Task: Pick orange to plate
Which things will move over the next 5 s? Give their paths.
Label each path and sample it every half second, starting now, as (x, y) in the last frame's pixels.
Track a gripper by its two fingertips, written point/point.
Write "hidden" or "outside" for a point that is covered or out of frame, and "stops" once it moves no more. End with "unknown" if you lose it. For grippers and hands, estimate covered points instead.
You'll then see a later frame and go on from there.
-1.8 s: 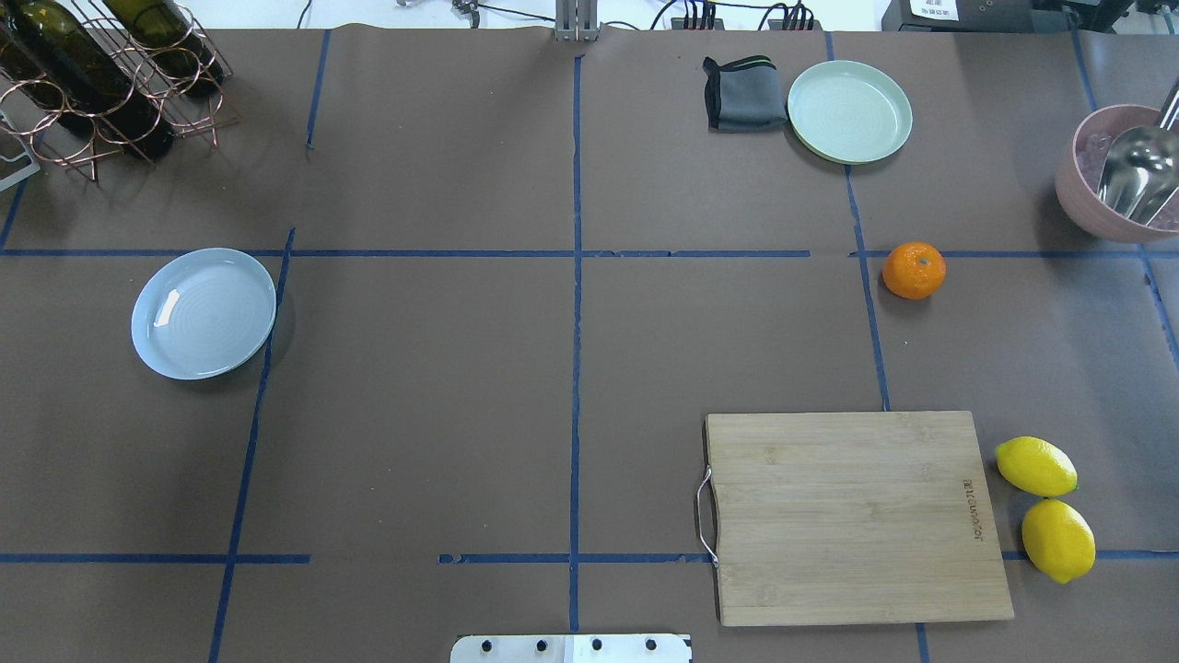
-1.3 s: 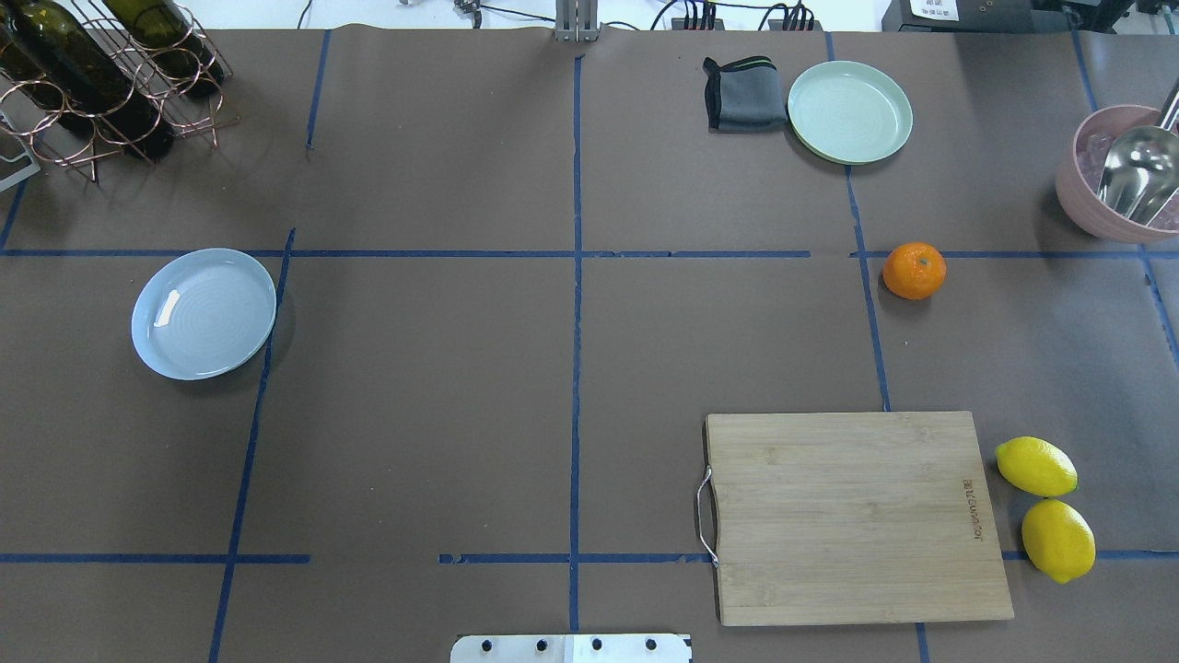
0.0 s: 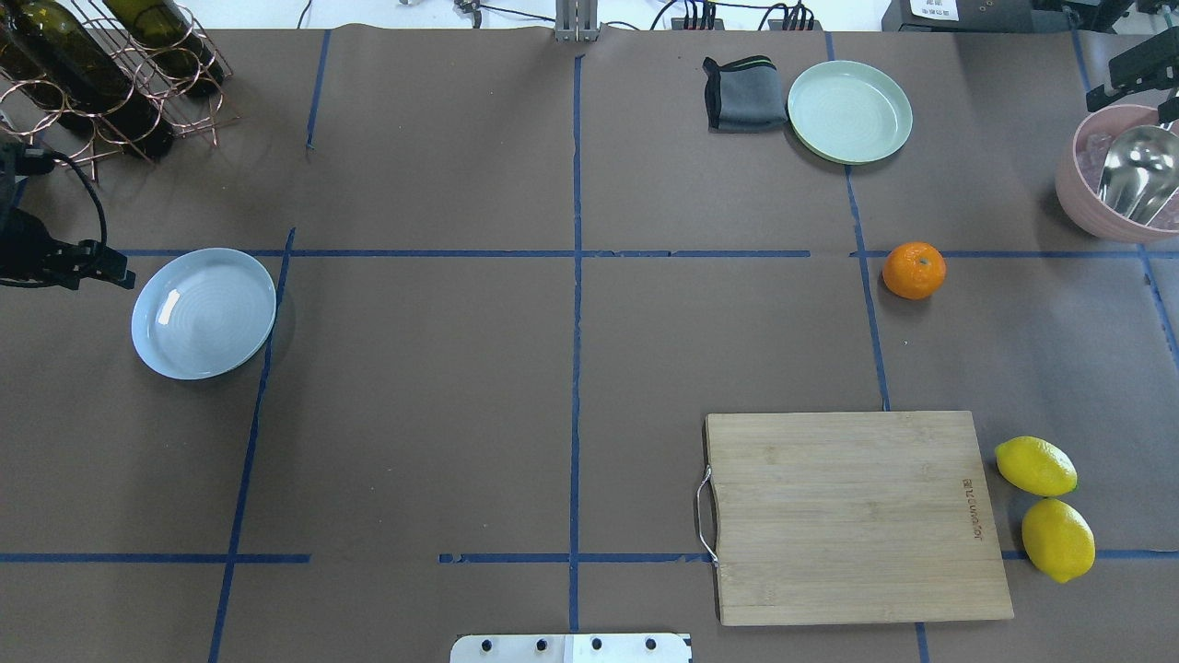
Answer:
light blue plate: (204, 313) (204, 313) (204, 312) (204, 287) (203, 261) (229, 240) (346, 232) (463, 225) (519, 236) (534, 253) (557, 279)
robot's left gripper: (78, 282)/(130, 282) (118, 304)/(168, 304) (126, 312)/(172, 312) (134, 315)/(165, 315) (145, 307)/(147, 307) (140, 219)/(142, 219) (246, 171)/(248, 170) (404, 236)/(406, 235) (456, 262)/(458, 261) (471, 277)/(472, 276) (493, 294)/(497, 293)

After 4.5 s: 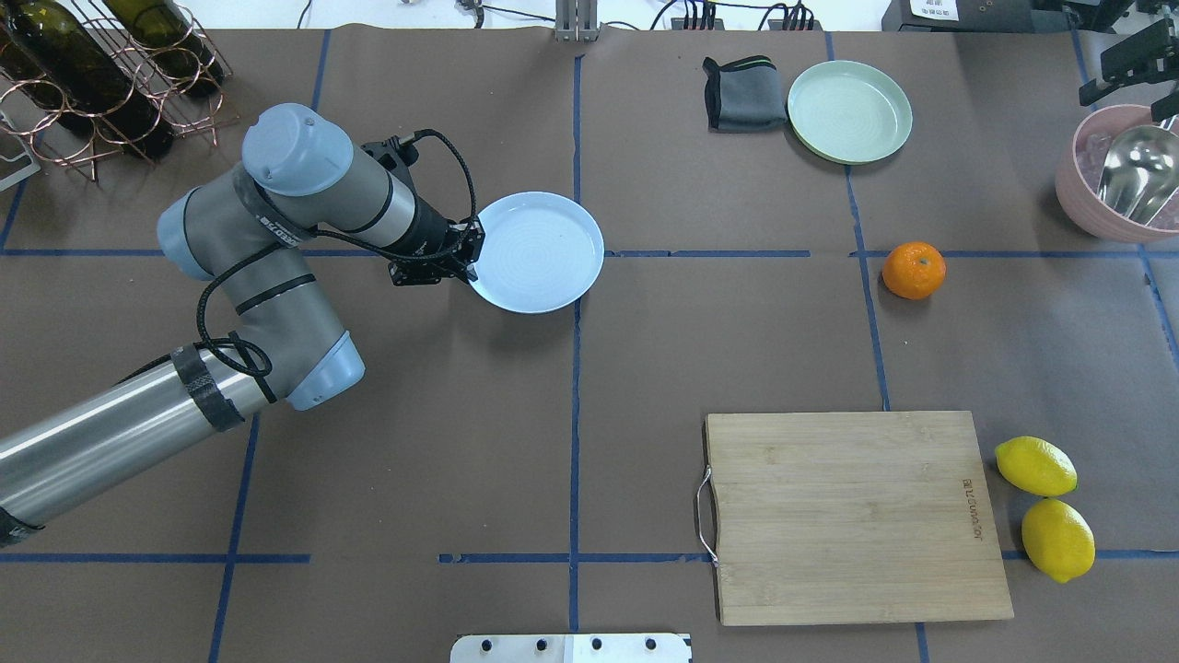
light blue plate: (534, 252) (557, 279) stops
orange: (914, 271) (914, 271) (914, 271) (914, 271) (914, 271) (911, 271) (909, 267) (913, 257) (891, 214) (802, 201) (669, 222)
robot's left gripper: (471, 277)/(472, 276) (493, 294)/(497, 293) (461, 283)/(504, 264) (378, 219)/(437, 199) (333, 196)/(394, 181) (327, 195)/(389, 181) (327, 196)/(388, 181) (326, 196)/(388, 182) (310, 186)/(372, 175) (223, 156)/(286, 164) (142, 124)/(208, 138)
robot's right gripper: (1085, 103)/(1151, 119) (1085, 104)/(1151, 120) (1042, 120)/(1107, 135) (944, 177)/(1011, 184) (898, 240)/(960, 244) (880, 266)/(942, 268) (873, 276)/(934, 277) (881, 270)/(930, 271) (873, 218)/(923, 221) (770, 186)/(820, 198) (633, 207)/(684, 221)

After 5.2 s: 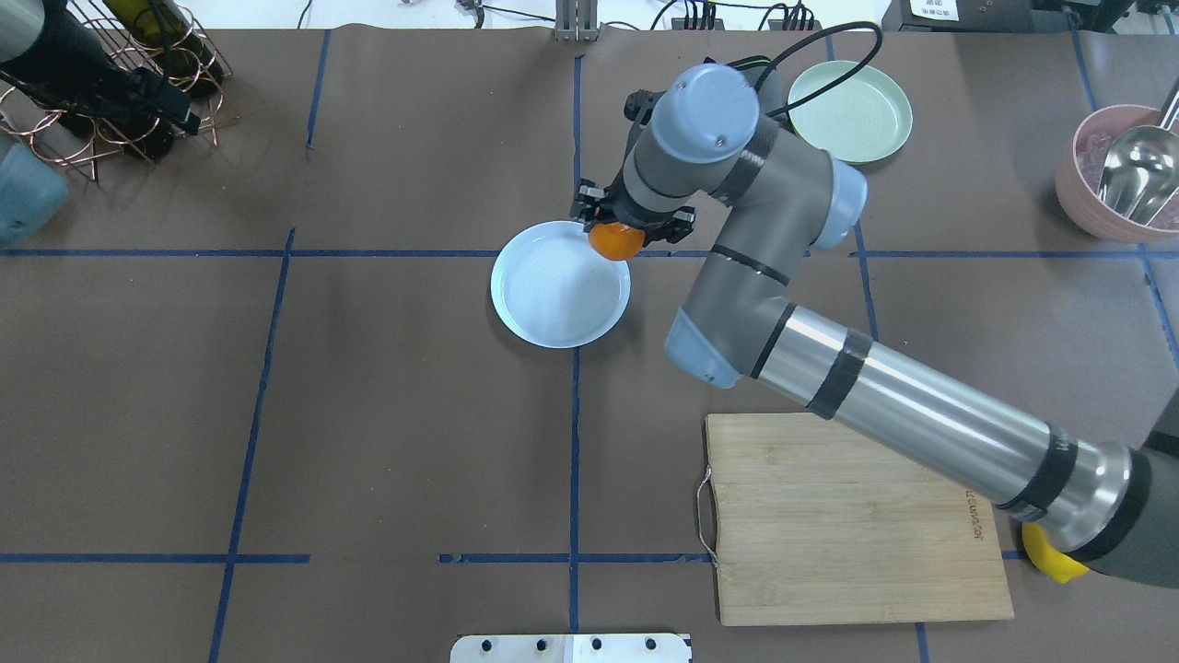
orange: (617, 230) (589, 248) (561, 266) (553, 270) stops
robot's left gripper: (130, 116)/(194, 129) (102, 110)/(167, 120) (73, 142)/(137, 151) (38, 164)/(104, 171) outside/(61, 171) outside outside outside outside outside outside
robot's right gripper: (594, 227)/(644, 240) (541, 260)/(591, 271) (531, 245)/(595, 264) (653, 182)/(724, 187) (882, 136)/(954, 122) (1077, 133)/(1147, 121) outside outside outside outside outside

